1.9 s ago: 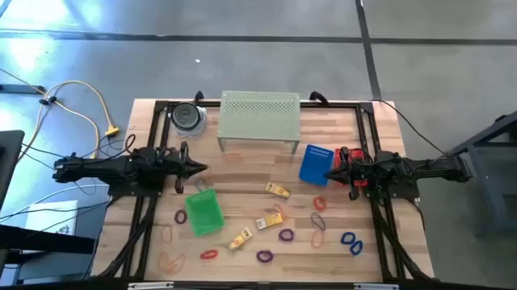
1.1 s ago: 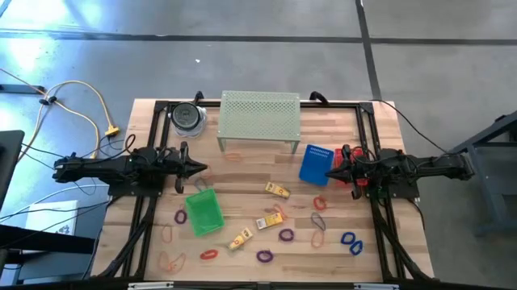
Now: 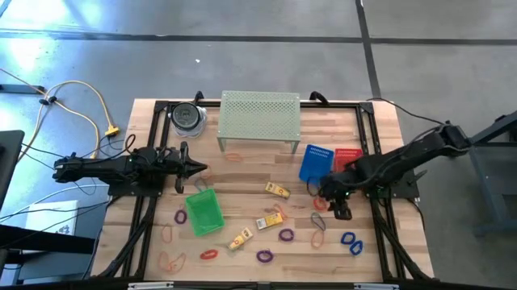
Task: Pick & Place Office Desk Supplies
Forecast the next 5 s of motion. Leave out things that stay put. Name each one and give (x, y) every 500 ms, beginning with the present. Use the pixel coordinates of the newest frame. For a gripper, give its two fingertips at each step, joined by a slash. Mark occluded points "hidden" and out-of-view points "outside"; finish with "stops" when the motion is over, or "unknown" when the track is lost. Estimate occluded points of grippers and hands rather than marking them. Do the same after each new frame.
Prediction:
red hair tie: (320, 203) hidden hidden hidden hidden hidden hidden hidden hidden hidden (311, 167)
robot's right gripper: (328, 211)/(326, 203) (324, 213)/(322, 207) (324, 212)/(322, 206) (323, 209)/(323, 209) (321, 213)/(321, 213) (320, 188)/(320, 188) (313, 169)/(313, 169) (314, 164)/(314, 163) (310, 164)/(311, 157) (321, 179)/(322, 172) (335, 209)/(336, 200)

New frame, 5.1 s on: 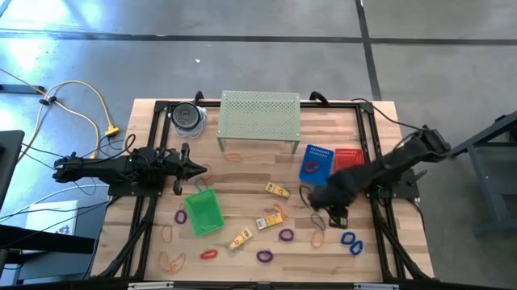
robot's right gripper: (337, 210)/(338, 201) (335, 211)/(336, 203) (325, 218)/(326, 209) (316, 216)/(317, 209) (315, 216)/(316, 209) (316, 215)/(317, 208) (316, 217)/(316, 210) (316, 217)/(316, 211) (316, 214)/(316, 214) (318, 210)/(318, 210) (334, 195)/(334, 195)

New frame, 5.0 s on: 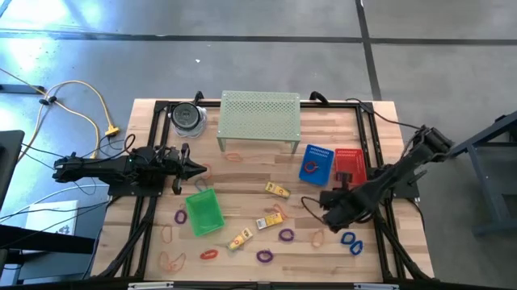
robot's right gripper: (334, 195)/(334, 195) (351, 166)/(351, 166) (355, 161)/(355, 161) (354, 161)/(354, 161) (353, 160)/(353, 160) (351, 161)/(358, 155) (346, 173)/(352, 169) (344, 206)/(347, 203) (349, 222)/(351, 218) (350, 232)/(358, 221) (352, 240)/(358, 228)

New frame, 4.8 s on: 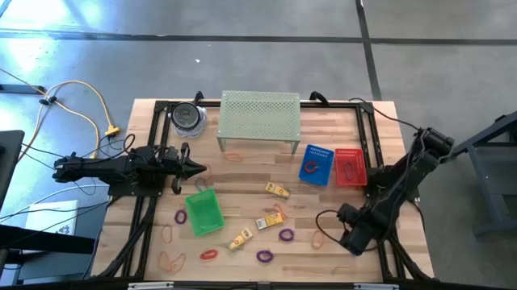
robot's left gripper: (207, 170)/(207, 170) (205, 172)/(205, 173) (208, 180)/(205, 187) (213, 190)/(210, 198) (216, 189)/(212, 197) (216, 185)/(213, 194) (217, 182)/(214, 191) (218, 174)/(216, 183) (218, 169)/(217, 178) stops
robot's right gripper: (351, 235)/(359, 223) (351, 241)/(356, 228) (349, 238)/(354, 225) (348, 238)/(352, 225) (350, 240)/(353, 226) (349, 237)/(353, 225) (350, 232)/(351, 228) (348, 227)/(348, 227) (322, 204)/(322, 204) (316, 168)/(316, 168) (314, 162)/(315, 161)

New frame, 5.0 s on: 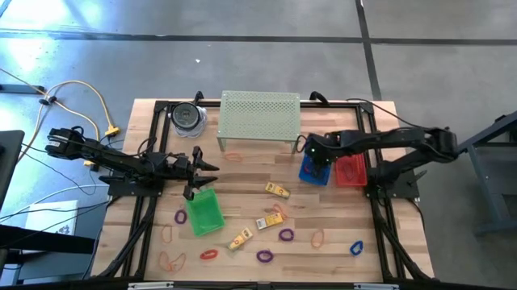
robot's right gripper: (314, 162)/(315, 161) (313, 165)/(316, 159) (315, 163)/(319, 153) (324, 205)/(328, 196) (327, 217)/(330, 206) (319, 227)/(320, 216) (317, 237)/(316, 226) (319, 233)/(318, 225) (319, 228)/(319, 228) (324, 216)/(324, 216) (341, 193)/(341, 193)

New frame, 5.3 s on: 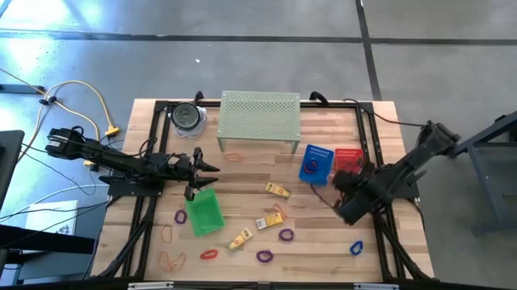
robot's left gripper: (219, 171)/(218, 180) (219, 171)/(218, 180) (219, 170)/(218, 178) (219, 170)/(218, 178) (219, 170)/(218, 178) (219, 170)/(218, 178) (219, 170)/(218, 178) (219, 170)/(218, 178) (219, 170)/(218, 178) (227, 173)/(227, 182) (242, 178)/(242, 191)
robot's right gripper: (343, 178)/(343, 178) (359, 160)/(359, 160) (362, 159)/(362, 159) (364, 161)/(364, 161) (365, 168)/(365, 168) (355, 165)/(355, 165) (353, 167)/(357, 164) (351, 161)/(355, 158) (335, 163)/(337, 162) (314, 180)/(315, 179) (311, 189)/(312, 187)

